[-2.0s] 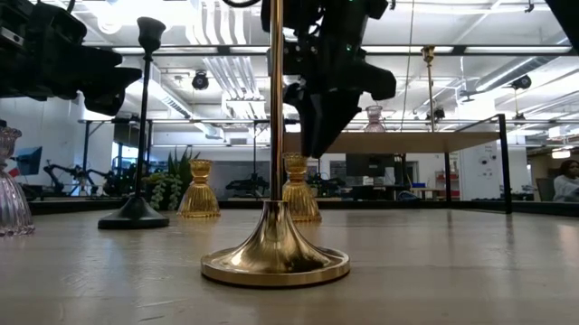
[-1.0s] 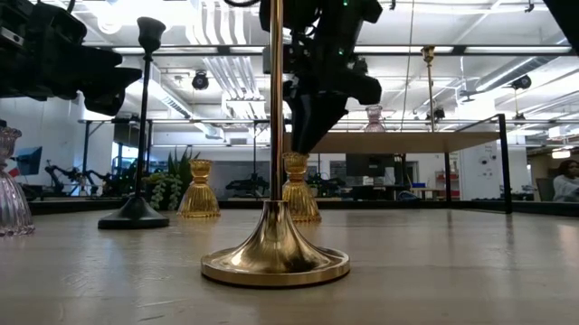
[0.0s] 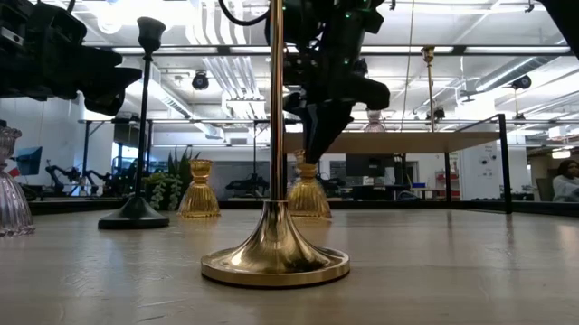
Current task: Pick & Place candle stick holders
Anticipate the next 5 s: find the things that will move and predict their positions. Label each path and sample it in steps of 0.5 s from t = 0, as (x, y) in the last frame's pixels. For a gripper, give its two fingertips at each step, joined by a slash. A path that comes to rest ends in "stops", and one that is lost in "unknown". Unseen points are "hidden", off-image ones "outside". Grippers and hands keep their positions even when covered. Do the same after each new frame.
amber glass candle holder: (308, 185) (348, 171) (381, 116) (402, 78) (406, 92) (410, 106) (413, 117) stops
robot's right gripper: (312, 165)/(312, 165) (347, 144)/(346, 144) (395, 70)/(395, 70) (411, 64)/(410, 64) (410, 96)/(410, 96) (408, 105)/(408, 105) (414, 104)/(414, 104) (412, 105)/(412, 105) (410, 105)/(410, 105) (410, 101)/(410, 100) (405, 58)/(405, 59)

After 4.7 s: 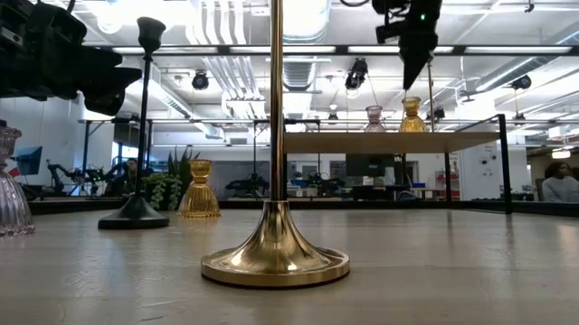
pink glass candle holder: (5, 182) (5, 182) (5, 182) (5, 182) (5, 182) (5, 182) (4, 179) (2, 165) (14, 115) (78, 43) (171, 29)
robot's left gripper: (140, 78)/(122, 64) (140, 84)/(122, 69) (140, 83)/(123, 67) (124, 83)/(105, 62) (79, 97)/(66, 80) (36, 93)/(23, 74) (4, 135)/outside outside outside (73, 3)/(71, 0) outside
robot's right gripper: (406, 90)/(406, 90) (405, 32)/(405, 36) outside/(432, 1) (455, 13)/(455, 16) (465, 41)/(464, 43) (455, 35)/(454, 37) (446, 31)/(445, 34) (446, 31)/(445, 34) (446, 31)/(445, 34) (442, 30)/(441, 33) (402, 23)/(400, 25)

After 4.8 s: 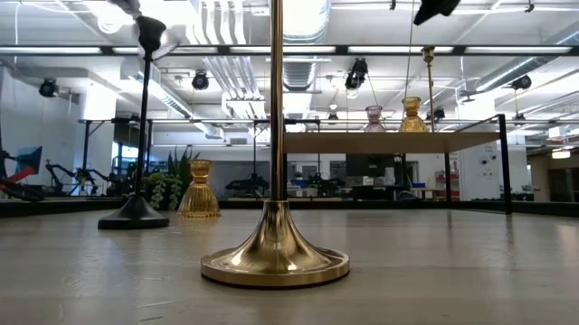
pink glass candle holder: (143, 29) (212, 28) (281, 27) (318, 22) (333, 14) (336, 16) (363, 10) (408, 27) (443, 50) (457, 73) (465, 93)
robot's left gripper: outside outside (281, 10)/(282, 8) (301, 1)/outside outside outside outside (304, 1)/outside (300, 5)/outside outside outside
robot's right gripper: (419, 23)/(418, 25) (383, 30)/(381, 31) (349, 28)/(348, 25) (324, 0)/outside (319, 16)/(317, 4) (321, 18)/(321, 11) (338, 6)/(341, 2) (402, 16)/(407, 17) (433, 44)/(440, 45) (451, 67)/(459, 68) (457, 87)/(466, 88)

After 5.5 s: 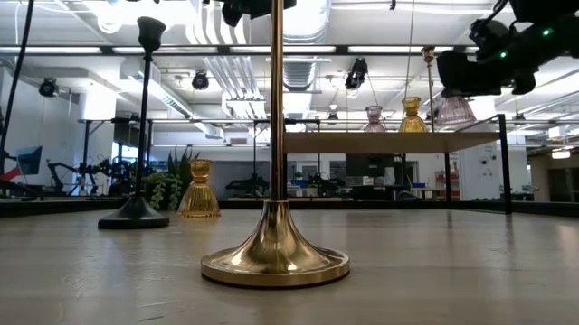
pink glass candle holder: (453, 101) (458, 112) stops
robot's left gripper: outside outside outside outside outside outside outside outside outside (186, 13)/(190, 3) (157, 36)/(159, 28)
robot's right gripper: (445, 95)/(452, 95) (450, 111)/(458, 111) (450, 111)/(458, 112) (449, 112)/(459, 112) (446, 113)/(462, 114) (440, 104)/(462, 105) (434, 71)/(456, 73) outside outside outside outside

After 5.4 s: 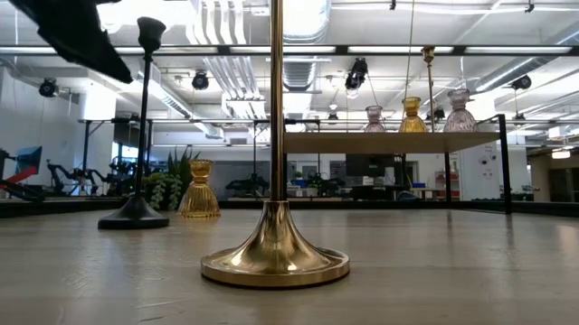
tall black candlestick holder: (142, 124) (142, 124) (142, 124) (142, 125) (180, 70) (257, 40) (296, 29) (330, 18) (339, 12) (363, 17) (398, 30)
robot's left gripper: (132, 66)/(130, 58) (146, 78)/(141, 65) (157, 65)/(153, 53) (159, 64)/(158, 60) (182, 16)/(181, 15) outside outside outside outside outside (262, 0)/outside

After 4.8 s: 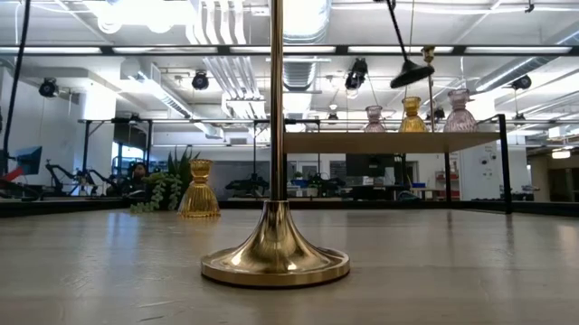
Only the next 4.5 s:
tall black candlestick holder: (394, 23) (398, 43) (383, 64) (380, 74) (383, 75) stops
robot's left gripper: outside (236, 14)/(242, 11) (228, 16)/(233, 12) stops
robot's right gripper: outside (388, 18)/(388, 18) (372, 48)/(372, 48) (369, 63)/(369, 63) (371, 68)/(371, 68) (375, 68)/(375, 68) (377, 66)/(377, 66) (376, 67)/(377, 67) (375, 67)/(379, 69) (374, 62)/(386, 67)

